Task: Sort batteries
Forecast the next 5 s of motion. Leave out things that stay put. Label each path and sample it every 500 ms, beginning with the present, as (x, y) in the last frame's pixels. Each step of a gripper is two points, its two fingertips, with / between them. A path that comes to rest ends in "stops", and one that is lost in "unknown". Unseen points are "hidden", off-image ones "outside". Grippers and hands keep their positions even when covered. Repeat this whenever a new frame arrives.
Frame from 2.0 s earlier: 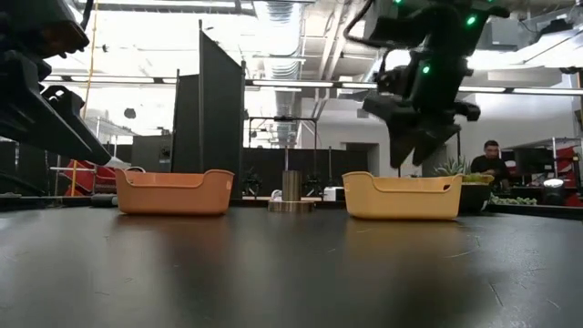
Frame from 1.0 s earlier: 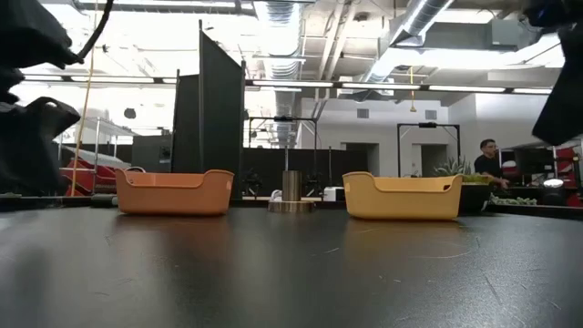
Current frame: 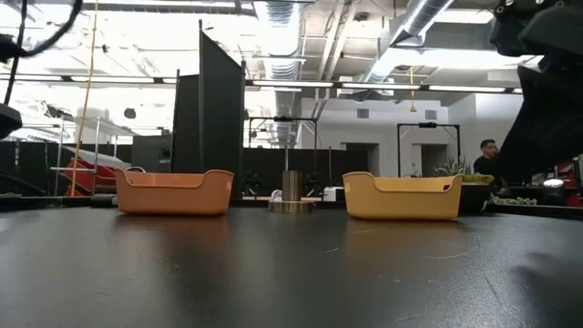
right gripper: (490, 175)/(510, 182) (478, 171)/(499, 179) (474, 169)/(496, 178) (472, 168)/(494, 178) (470, 167)/(493, 178) (407, 128)/(426, 150) (159, 80)/(213, 110) outside outside outside outside

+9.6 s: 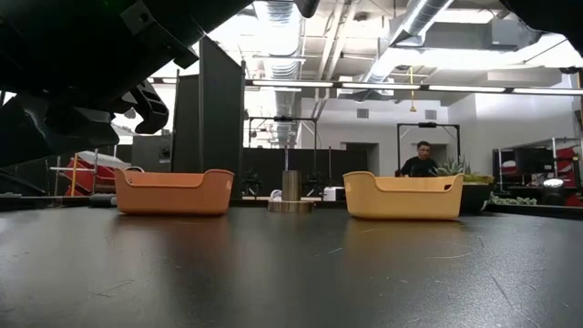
copper and black battery: hidden hidden (7, 215) (88, 167) (161, 134) (165, 153) hidden hidden hidden hidden hidden
left gripper: outside outside (11, 221)/(25, 212) (87, 175)/(98, 165) (155, 143)/(161, 131) (161, 154)/(168, 142) (78, 127)/(92, 85) outside outside outside outside
right gripper: outside outside (2, 146)/(20, 156) (1, 105)/(35, 114) (0, 79)/(64, 86) (2, 87)/(80, 93) (119, 52)/(169, 47) (128, 50)/(177, 44) (127, 48)/(177, 42) stops

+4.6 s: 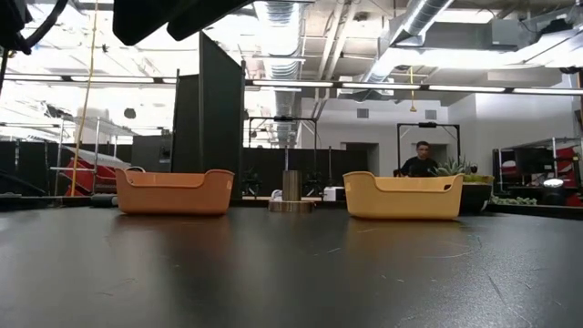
left gripper: outside outside outside outside outside outside (142, 125)/(155, 117) (179, 140)/(183, 133) (191, 111)/(195, 107) outside outside
right gripper: (126, 45)/(176, 40) (126, 45)/(176, 40) (127, 46)/(176, 41) (128, 46)/(177, 41) (128, 46)/(177, 41) (129, 45)/(177, 38) (133, 42)/(179, 34) (171, 64)/(200, 58) (175, 104)/(182, 105) (89, 106)/(95, 110) (125, 82)/(130, 89)

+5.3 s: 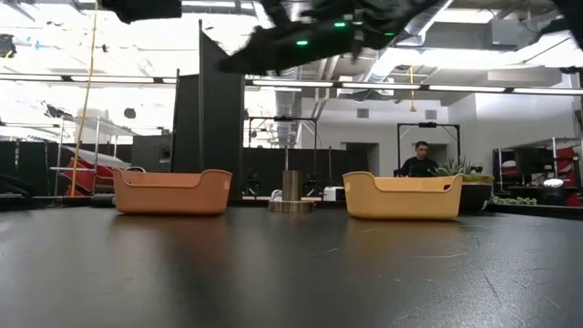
copper and black battery: hidden hidden hidden hidden (581, 221) (581, 222) (580, 222) (572, 222) (565, 222) (558, 223) (425, 179)
left gripper: outside outside outside (256, 94)/(258, 80) (256, 94)/(258, 80) (256, 94)/(258, 80) (256, 94)/(258, 80) (256, 94)/(258, 80) (256, 94)/(258, 80) (256, 95)/(257, 82) (249, 60)/(245, 48)
right gripper: (217, 65)/(221, 71) outside outside outside outside outside outside outside (572, 234)/(581, 226) (568, 232)/(565, 222) (429, 186)/(429, 178)

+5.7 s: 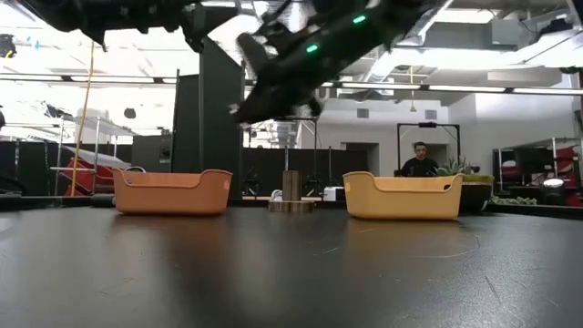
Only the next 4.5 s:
copper and black battery: (239, 117) (194, 141) hidden hidden hidden hidden hidden hidden hidden hidden
dark cylindrical battery: hidden hidden hidden hidden hidden hidden hidden (579, 222) (576, 222) (552, 209)
left gripper: (239, 11)/(228, 0) (230, 18)/(220, 0) (230, 23)/(220, 3) (230, 24)/(220, 5) (229, 33)/(218, 12) (230, 36)/(220, 17) stops
right gripper: (233, 121)/(239, 115) (189, 144)/(196, 138) (187, 140)/(208, 143) (224, 129)/(239, 133) (390, 128)/(396, 129) (547, 185)/(565, 187) outside (581, 231)/(579, 217) (578, 231)/(575, 218) (550, 217)/(545, 206)

